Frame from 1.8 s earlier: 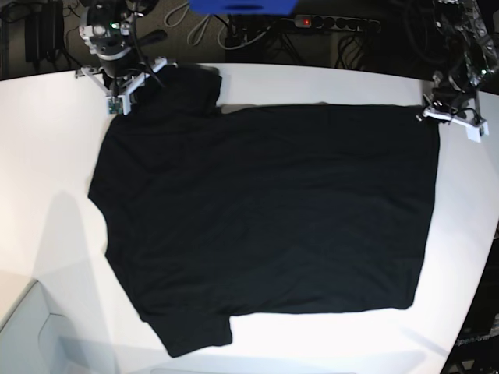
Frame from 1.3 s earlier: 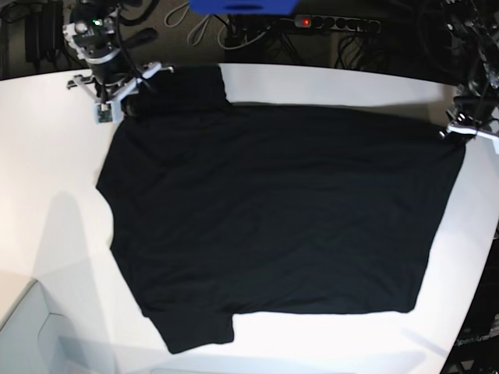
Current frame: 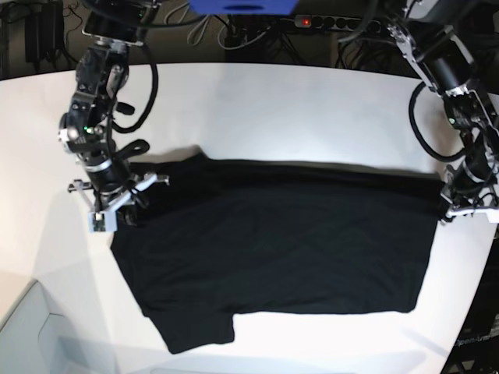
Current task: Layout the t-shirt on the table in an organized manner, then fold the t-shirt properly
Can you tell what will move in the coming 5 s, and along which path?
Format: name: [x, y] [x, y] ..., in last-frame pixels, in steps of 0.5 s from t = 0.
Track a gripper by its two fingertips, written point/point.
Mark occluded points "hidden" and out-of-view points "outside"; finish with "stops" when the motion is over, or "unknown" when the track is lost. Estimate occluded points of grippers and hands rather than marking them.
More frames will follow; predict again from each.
black t-shirt: [267, 243] [267, 248] [267, 249] [267, 249] [267, 249] [267, 249] [264, 245] [254, 242] [245, 247] [244, 244] [247, 228]
robot's left gripper: [446, 218]/[445, 219] [434, 231]/[433, 232] [438, 234]/[438, 235] [445, 225]/[431, 247] [448, 190]/[434, 211] [432, 202]/[431, 203] [434, 201]/[432, 202] [432, 197]/[431, 198] [436, 252]/[434, 254] [449, 230]/[448, 231] [443, 211]/[441, 212]
robot's right gripper: [137, 221]/[135, 221] [146, 240]/[144, 240] [146, 246]/[144, 246] [140, 252]/[111, 250] [138, 207]/[109, 207] [123, 191]/[96, 189] [124, 186]/[106, 184] [103, 165]/[100, 165] [73, 217]/[70, 217] [76, 208]/[73, 208] [80, 182]/[77, 183]

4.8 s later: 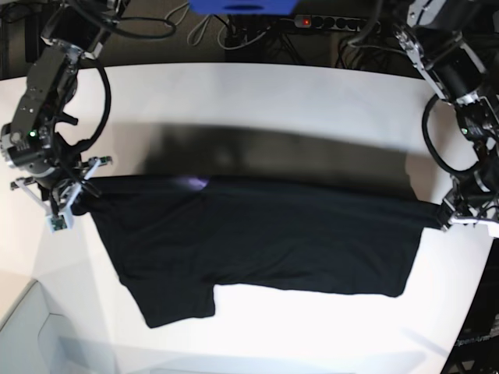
black t-shirt: [246, 238] [249, 213] [252, 187] [253, 177] stops
robot's left gripper: [443, 223]/[442, 224] [435, 168]/[434, 169] [425, 134]/[424, 135] [426, 123]/[425, 123] [432, 119]/[420, 125] [458, 141]/[445, 148] [477, 188]/[465, 197] [473, 199]/[462, 208] [465, 210]/[455, 221] [423, 244]/[409, 251] [417, 248]/[402, 253]
robot's right gripper: [78, 195]/[75, 196] [96, 137]/[93, 138] [95, 109]/[92, 110] [97, 98]/[94, 99] [104, 93]/[88, 96] [79, 110]/[59, 111] [81, 179]/[60, 180] [122, 257]/[102, 257] [121, 246]/[104, 244] [131, 244]/[129, 244] [131, 244]/[129, 244]

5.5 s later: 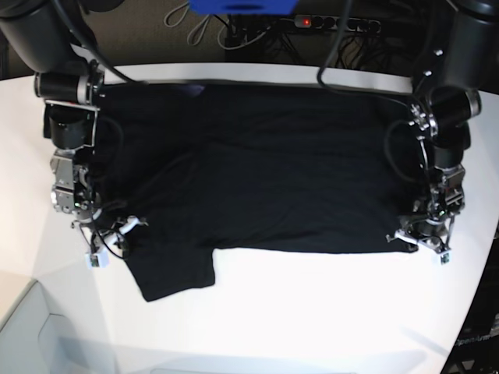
black t-shirt: [253, 175] [253, 174] [253, 172] [253, 170] [254, 169] [256, 156] [254, 148] [254, 140] [253, 132] [251, 127] [250, 123]
robot's left gripper: [414, 243]/[405, 246] [404, 245]/[403, 246] [404, 244]/[403, 244] [405, 251]/[404, 251] [415, 240]/[414, 240] [428, 238]/[427, 239] [429, 216]/[428, 216] [440, 204]/[439, 204] [438, 184]/[436, 184] [438, 153]/[437, 153] [434, 138]/[433, 138]
robot's right gripper: [131, 244]/[129, 244] [129, 247]/[126, 247] [131, 240]/[128, 240] [125, 235]/[122, 235] [120, 236]/[118, 236] [109, 222]/[106, 223] [106, 198]/[103, 198] [101, 178]/[98, 178] [104, 147]/[101, 147] [106, 135]/[104, 136] [110, 126]/[107, 127]

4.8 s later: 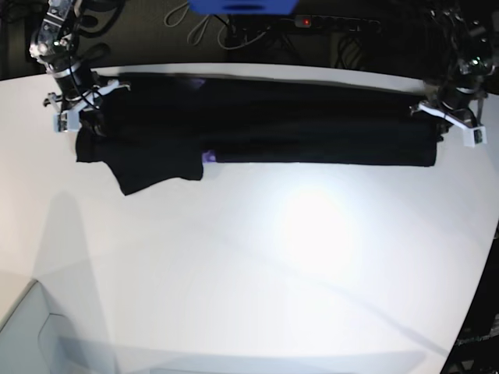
robot's left gripper: [435, 136]/[434, 136] [432, 138]/[431, 139] [432, 138]/[431, 138] [431, 138]/[430, 138] [428, 134]/[427, 134] [428, 134]/[427, 134] [428, 134]/[427, 134] [429, 134]/[428, 134] [429, 135]/[409, 137] [456, 139]/[436, 144] [440, 139]/[420, 140]
robot's right gripper: [107, 135]/[105, 135] [113, 119]/[110, 120] [102, 118]/[80, 120] [81, 149]/[55, 150] [121, 185]/[96, 187] [137, 176]/[122, 178] [120, 187]/[119, 187] [102, 131]/[101, 131] [109, 124]/[108, 124] [112, 123]/[106, 123] [120, 124]/[101, 124]

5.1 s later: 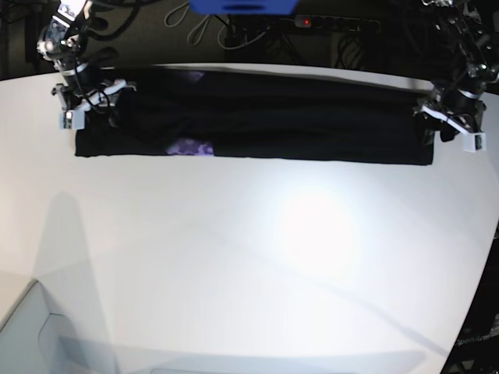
black t-shirt: [254, 117] [254, 118] [257, 122] [268, 132] [251, 129] [238, 129] [233, 131] stops
robot's left gripper: [440, 142]/[420, 143] [435, 140]/[417, 143] [426, 151]/[423, 151] [416, 177]/[412, 177] [299, 162]/[295, 161] [255, 157]/[251, 155] [258, 164]/[240, 154] [310, 180]/[292, 173] [338, 157]/[324, 154] stops
robot's right gripper: [120, 125]/[101, 124] [120, 124]/[101, 124] [131, 131]/[111, 132] [154, 140]/[135, 142] [160, 141]/[141, 144] [160, 141]/[141, 143] [160, 144]/[140, 146] [160, 149]/[137, 152] [136, 162]/[108, 163] [139, 140]/[115, 139] [142, 139]/[137, 139]

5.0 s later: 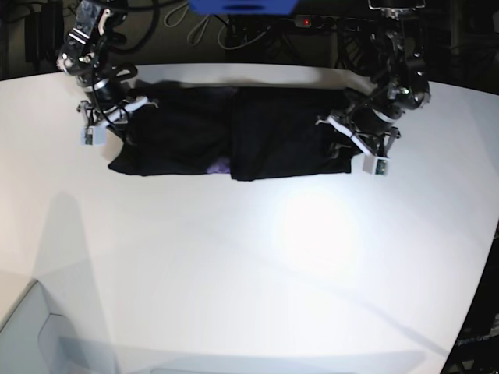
black t-shirt: [234, 132] [239, 136] [268, 139] [285, 141] [292, 142] [294, 146] [297, 147] [300, 147] [300, 146] [304, 146] [305, 144]
robot's left gripper: [338, 158]/[324, 156] [338, 158]/[325, 156] [339, 158]/[325, 156] [339, 160]/[325, 157] [384, 172]/[370, 171] [360, 149]/[360, 149] [350, 158]/[350, 158] [354, 157]/[354, 157] [357, 156]/[357, 156] [408, 150]/[408, 150] [418, 155]/[418, 155]
robot's right gripper: [142, 139]/[137, 139] [149, 158]/[144, 159] [220, 153]/[215, 156] [311, 146]/[308, 150] [318, 154]/[314, 158] [317, 160]/[314, 164] [353, 147]/[350, 151] [339, 156]/[337, 160] [348, 144]/[334, 168] [332, 168]/[309, 196] [331, 128]/[310, 152]

